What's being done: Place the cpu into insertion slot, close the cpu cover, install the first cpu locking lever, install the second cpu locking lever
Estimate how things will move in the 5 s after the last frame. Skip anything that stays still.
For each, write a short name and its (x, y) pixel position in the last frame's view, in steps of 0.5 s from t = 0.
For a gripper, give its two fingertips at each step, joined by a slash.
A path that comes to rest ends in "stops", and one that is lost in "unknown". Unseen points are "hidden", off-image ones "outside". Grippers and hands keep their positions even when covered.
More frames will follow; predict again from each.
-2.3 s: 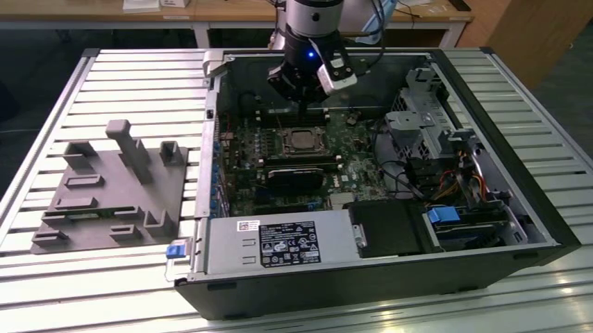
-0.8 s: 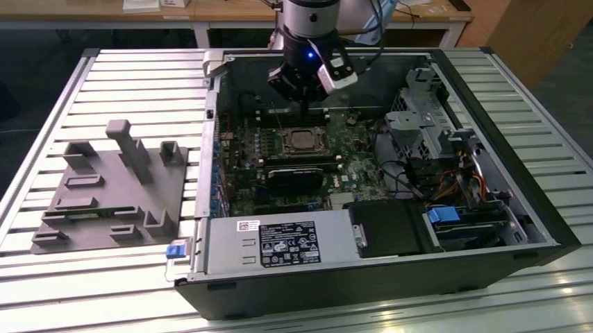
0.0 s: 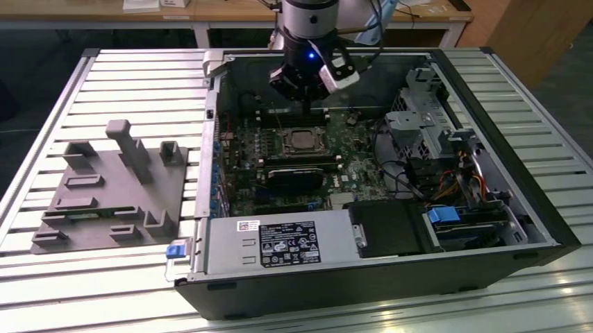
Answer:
gripper: (306, 118)/(306, 118) (304, 117)/(303, 117) (302, 118)/(302, 118) (301, 118)/(301, 118) (297, 119)/(297, 119) (294, 119)/(294, 119) (293, 119)/(293, 119) (290, 119)/(290, 119) (287, 119)/(287, 119) (284, 119)/(284, 119) (280, 120)/(279, 120)

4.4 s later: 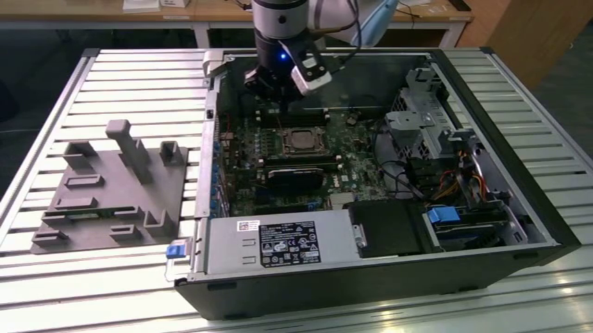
gripper: (285, 119)/(285, 119) (281, 119)/(281, 119) (275, 120)/(275, 120) (272, 120)/(271, 120) stops

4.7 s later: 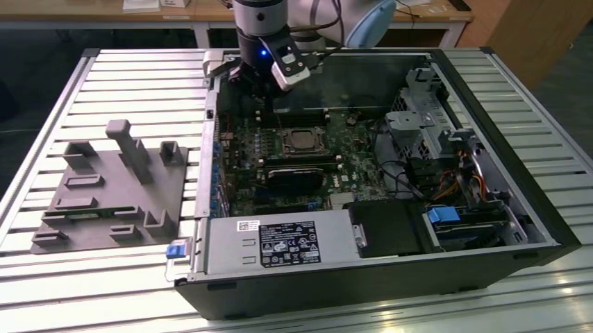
metal cpu locking lever: (278, 119) (279, 119) (279, 119) (280, 119) (280, 118) (281, 118) (284, 117) (290, 119) (297, 122) stops
gripper: (271, 115)/(271, 115) (272, 115)/(272, 115) (274, 115)/(273, 115) (274, 115)/(274, 115) (276, 115)/(275, 115) (277, 115)/(277, 115) (279, 115)/(279, 115) (284, 115)/(284, 115) (289, 116)/(289, 116) stops

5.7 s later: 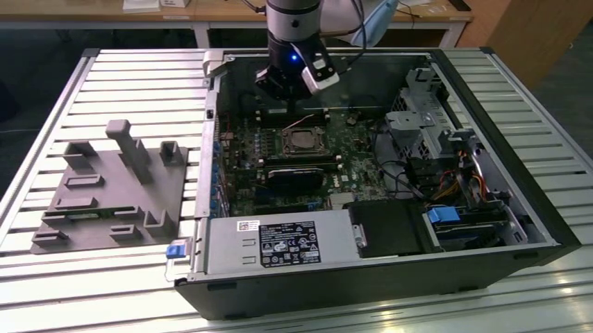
gripper: (292, 116)/(292, 116) (295, 117)/(295, 117) (295, 118)/(295, 118) (298, 118)/(297, 118) (300, 119)/(300, 119) (302, 120)/(301, 120) (303, 120)/(303, 120) (305, 121)/(304, 121) (306, 121)/(306, 121) stops

